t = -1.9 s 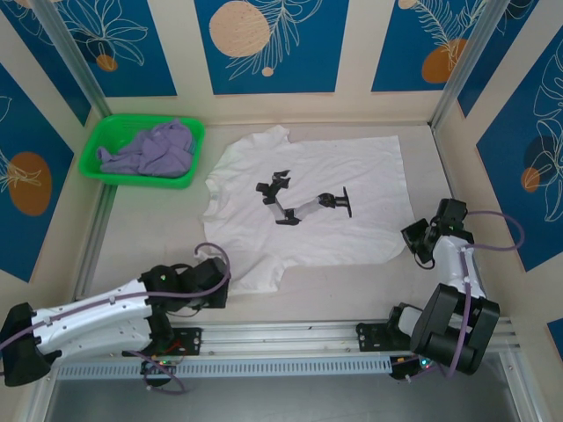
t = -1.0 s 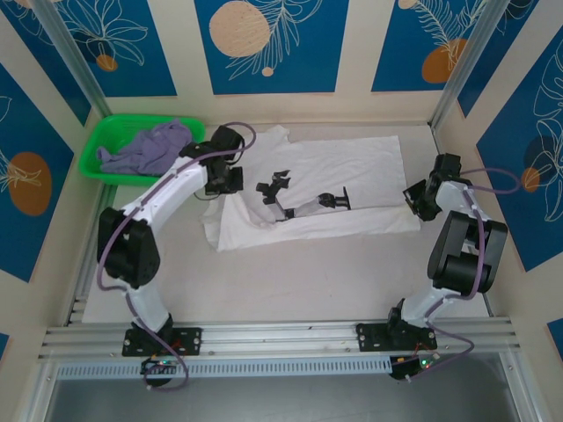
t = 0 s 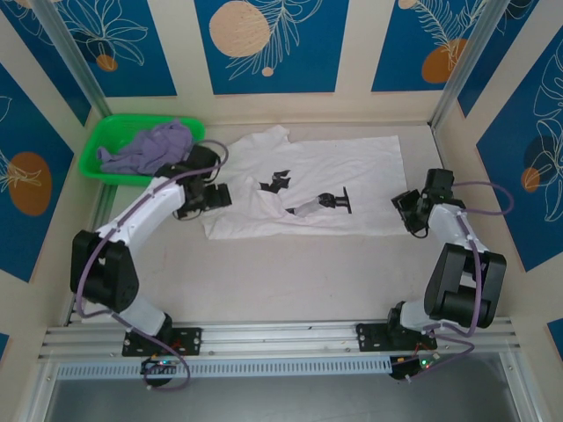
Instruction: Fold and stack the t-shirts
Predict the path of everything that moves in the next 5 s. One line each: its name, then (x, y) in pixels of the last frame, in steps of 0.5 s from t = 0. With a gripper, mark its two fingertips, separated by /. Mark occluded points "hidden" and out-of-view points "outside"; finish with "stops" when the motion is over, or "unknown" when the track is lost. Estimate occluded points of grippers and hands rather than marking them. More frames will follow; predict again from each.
white t-shirt with robot print: (304, 186) (304, 186) (302, 188) (297, 194) (292, 200) (291, 201) (291, 201) (291, 210) (290, 222) stops
robot's left gripper: (192, 209)/(222, 202) (198, 233)/(217, 223) (213, 231)/(219, 226) (207, 232)/(207, 232) (195, 254)/(196, 253) (189, 229)/(200, 222) (220, 243)/(229, 239) (216, 252)/(225, 248) (211, 263)/(222, 259) (206, 253)/(221, 248) (217, 216)/(228, 212)
robot's right gripper: (397, 204)/(405, 218) (389, 217)/(396, 229) (392, 220)/(398, 233) (401, 225)/(407, 241) (400, 241)/(406, 257) (383, 220)/(388, 227) (377, 232)/(380, 236) (377, 238)/(378, 239) (380, 264)/(381, 264) (383, 250)/(390, 262) (275, 211)/(285, 213)

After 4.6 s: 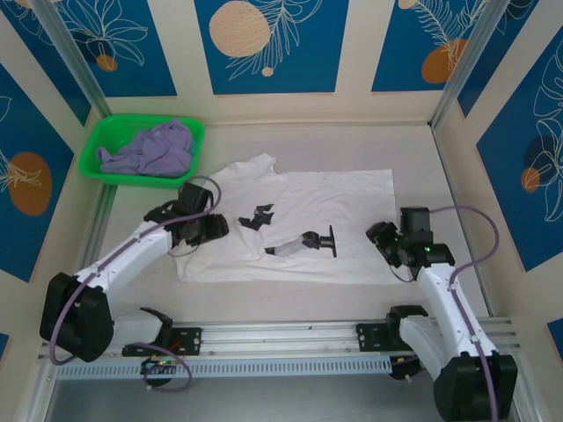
robot's left gripper: (206, 236)/(222, 230) (218, 218)/(231, 213) (222, 214)/(236, 208) (223, 215)/(234, 210) (224, 215)/(230, 213) (223, 213)/(223, 213) (217, 217)/(217, 217) (217, 217)/(217, 217) (216, 217)/(216, 217) (215, 214)/(215, 214) (208, 203)/(222, 199)
robot's right gripper: (371, 234)/(382, 247) (266, 213)/(275, 214) (254, 222)/(263, 223) (252, 227)/(261, 229) (255, 229)/(258, 230) (256, 229)/(259, 230) (256, 228)/(264, 230) (255, 233)/(260, 235) (260, 234)/(260, 234) (265, 230)/(266, 231) (267, 228)/(274, 230)

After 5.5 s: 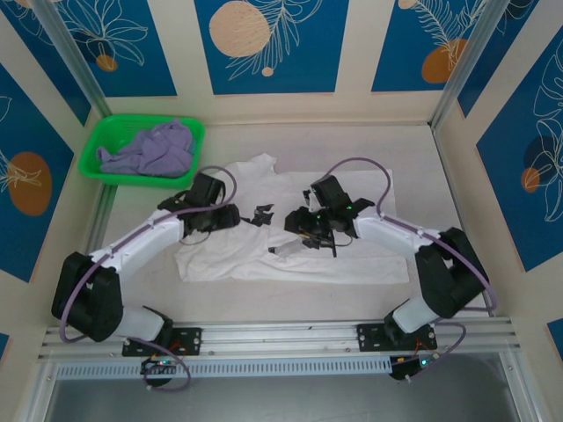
robot's left gripper: (216, 221)/(233, 217) (202, 266)/(219, 262) (188, 275)/(206, 270) (182, 278)/(202, 272) (215, 170)/(243, 161) (237, 150)/(261, 147) (245, 160)/(262, 156) (255, 161)/(261, 160) (258, 163)/(261, 163) (260, 166)/(260, 166) (252, 177)/(253, 177)
robot's right gripper: (286, 227)/(297, 231) (325, 261)/(335, 266) (339, 268)/(349, 276) (345, 273)/(357, 282) (331, 191)/(348, 202) (365, 169)/(379, 183) (377, 172)/(390, 185) (389, 162)/(400, 172) (386, 167)/(396, 174) (387, 169)/(389, 170) (379, 170)/(379, 171)

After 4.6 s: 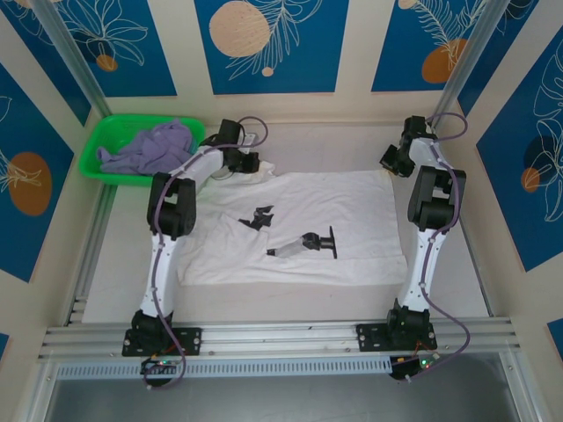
robot's left gripper: (259, 168)/(259, 168) (255, 184)/(256, 184) (243, 204)/(257, 209) (223, 187)/(246, 181) (239, 188)/(252, 186) (241, 191)/(252, 190) (243, 195)/(249, 194) (248, 194)/(248, 194) (244, 158)/(244, 158) (233, 132)/(233, 132) (232, 146)/(232, 146)
robot's right gripper: (387, 169)/(387, 169) (377, 171)/(377, 171) (374, 168)/(374, 169) (374, 168)/(375, 168) (375, 168)/(376, 168) (376, 168)/(376, 168) (375, 168)/(376, 168) (375, 168)/(376, 168) (383, 164)/(383, 164) (392, 164)/(392, 165) (392, 167)/(393, 167)

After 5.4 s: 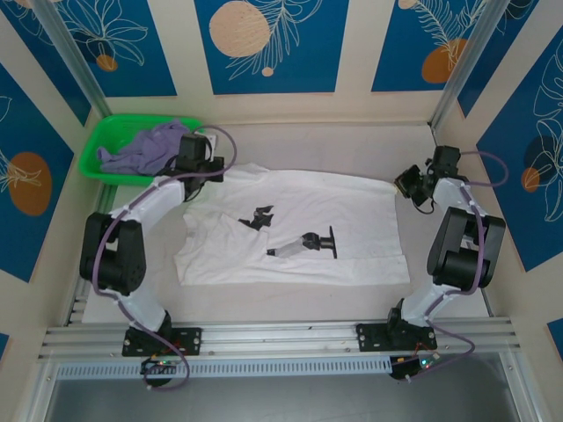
robot's left gripper: (217, 164)/(217, 164) (200, 194)/(200, 194) (164, 221)/(180, 212) (206, 186)/(218, 182) (216, 185)/(223, 184) (206, 184)/(214, 183) (221, 178)/(227, 176) (231, 201)/(235, 200) stops
robot's right gripper: (397, 184)/(397, 184) (403, 197)/(404, 198) (407, 206)/(409, 215) (378, 181)/(382, 188) (375, 196)/(378, 201) (386, 190)/(391, 201) (279, 181)/(288, 184) (252, 198)/(260, 199) (251, 205)/(256, 205) (252, 210)/(253, 210) (256, 215)/(257, 215)

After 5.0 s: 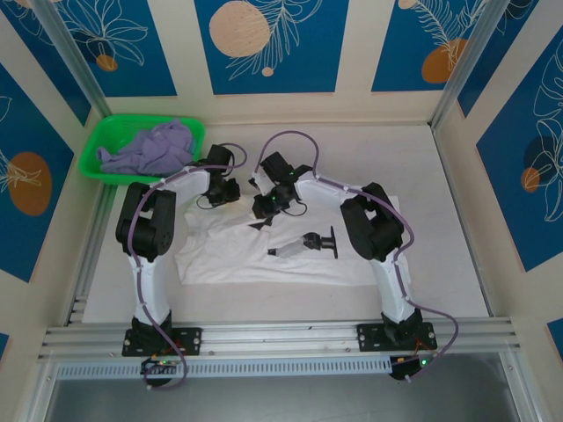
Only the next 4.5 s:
white t-shirt with robot print: (292, 239) (292, 239) (292, 239) (292, 237) (303, 227) (313, 219) (313, 218) (307, 220) (297, 226) (294, 229)
robot's left gripper: (230, 200)/(233, 199) (230, 200)/(233, 199) (226, 195)/(233, 192) (224, 205)/(231, 203) (252, 181)/(259, 178) (266, 158)/(280, 154) (231, 187)/(244, 183) (247, 174)/(257, 171) (275, 157)/(286, 154) (249, 142)/(265, 138)
robot's right gripper: (256, 215)/(257, 215) (263, 231)/(266, 230) (265, 219)/(271, 217) (280, 202)/(286, 204) (339, 208)/(346, 215) (356, 207)/(366, 219) (309, 251)/(321, 254) (292, 260)/(302, 262) (242, 252)/(254, 259) (252, 218)/(267, 223)

